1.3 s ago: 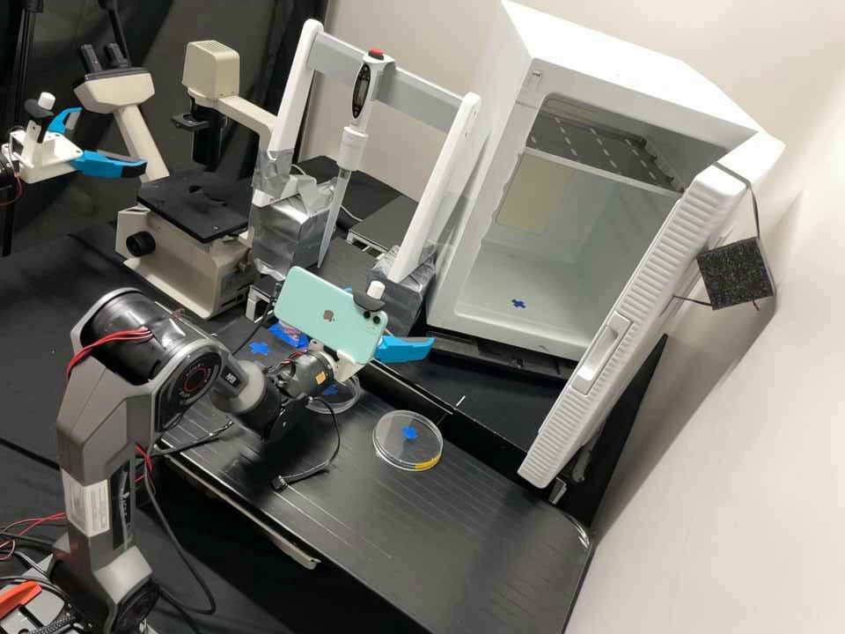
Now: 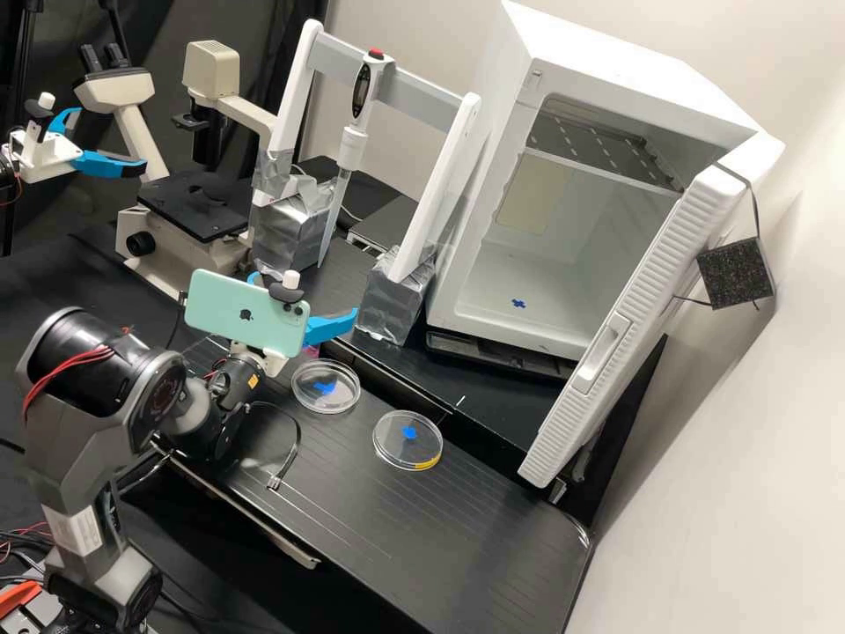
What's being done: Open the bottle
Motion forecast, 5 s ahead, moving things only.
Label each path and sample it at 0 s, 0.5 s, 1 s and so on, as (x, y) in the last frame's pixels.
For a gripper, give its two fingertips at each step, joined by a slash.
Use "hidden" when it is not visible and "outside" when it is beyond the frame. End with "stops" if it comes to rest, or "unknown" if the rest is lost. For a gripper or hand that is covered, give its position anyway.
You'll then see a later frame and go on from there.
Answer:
bottle cap: hidden hidden hidden hidden hidden hidden hidden hidden (295, 287) (272, 307) (260, 322)
robot's right gripper: (360, 312)/(258, 273) (319, 302)/(305, 297) (320, 300)/(306, 295) (317, 301)/(303, 296) (316, 301)/(302, 296) (315, 300)/(301, 295) (313, 300)/(299, 295) (315, 291)/(301, 286) (315, 283)/(300, 277) (290, 312)/(275, 306) (270, 324)/(254, 319)

